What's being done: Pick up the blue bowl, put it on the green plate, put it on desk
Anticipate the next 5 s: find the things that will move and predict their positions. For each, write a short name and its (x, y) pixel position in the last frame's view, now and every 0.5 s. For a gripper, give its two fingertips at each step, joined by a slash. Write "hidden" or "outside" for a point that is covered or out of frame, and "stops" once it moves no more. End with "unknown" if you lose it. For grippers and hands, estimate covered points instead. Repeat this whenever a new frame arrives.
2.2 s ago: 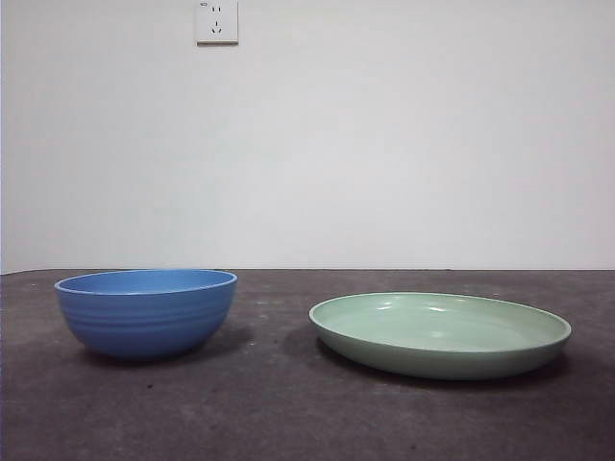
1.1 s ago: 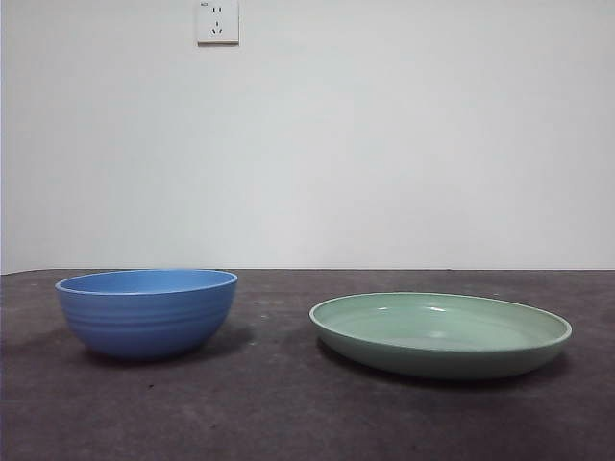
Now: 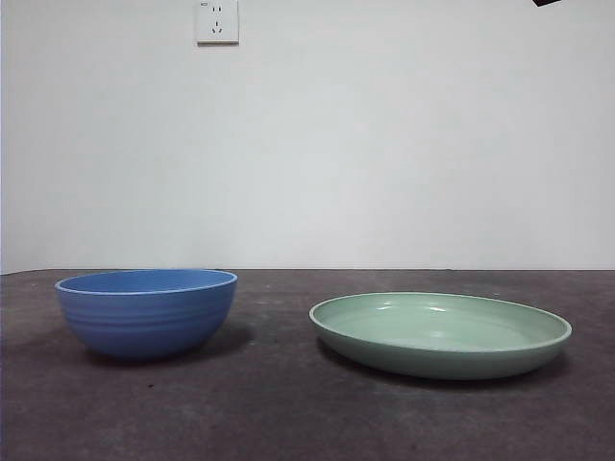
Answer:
blue bowl: (146, 313) (146, 313) (146, 313) (146, 313) (146, 313) (146, 313) (144, 303) (178, 244) (288, 193) (392, 233) (440, 301)
left gripper: outside (91, 1)/(89, 3) (72, 34)/(69, 40) (86, 108)/(38, 142) (115, 205)/(14, 272) (119, 272)/(42, 318) (84, 299)/(66, 307) (115, 240)/(101, 246) (229, 189)/(218, 193) (329, 227)/(320, 229) (380, 280)/(358, 284)
right gripper: (533, 1)/(537, 6) (554, 27)/(558, 33) (568, 45)/(573, 52) (568, 46)/(573, 52) (569, 47)/(574, 53) (571, 49)/(576, 56) (579, 48)/(584, 55) (592, 42)/(597, 49) outside outside outside

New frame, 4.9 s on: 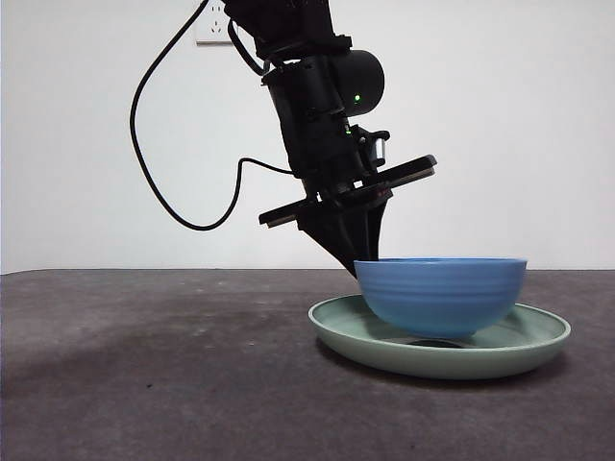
blue bowl: (440, 299) (439, 305) (439, 306) (439, 306) (439, 306) (439, 306) (439, 306) (437, 306) (435, 307) (407, 279) (305, 269)
green plate: (440, 335) (440, 335) (440, 335) (440, 335) (440, 335) (440, 335) (440, 335) (440, 335) (439, 336) (412, 308) (304, 304)
left gripper: (372, 280)/(362, 281) (397, 266)/(346, 279) (398, 129)/(309, 160) (341, 0)/(256, 24) outside outside outside outside outside outside outside
right gripper: outside outside outside outside outside (608, 64)/(613, 106) (549, 249)/(613, 280) (525, 299)/(580, 322) (525, 329)/(561, 333) (500, 304)/(526, 298) (406, 295)/(428, 290)

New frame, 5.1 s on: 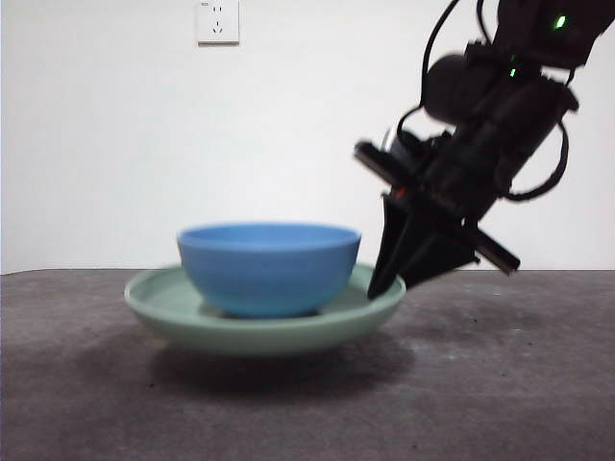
blue bowl: (268, 270) (273, 310) stops
green plate: (264, 307) (270, 346) stops
right gripper: (372, 297)/(393, 293) (376, 322)/(412, 330) (401, 237)/(471, 276) (443, 124)/(536, 175) outside outside outside outside outside outside outside

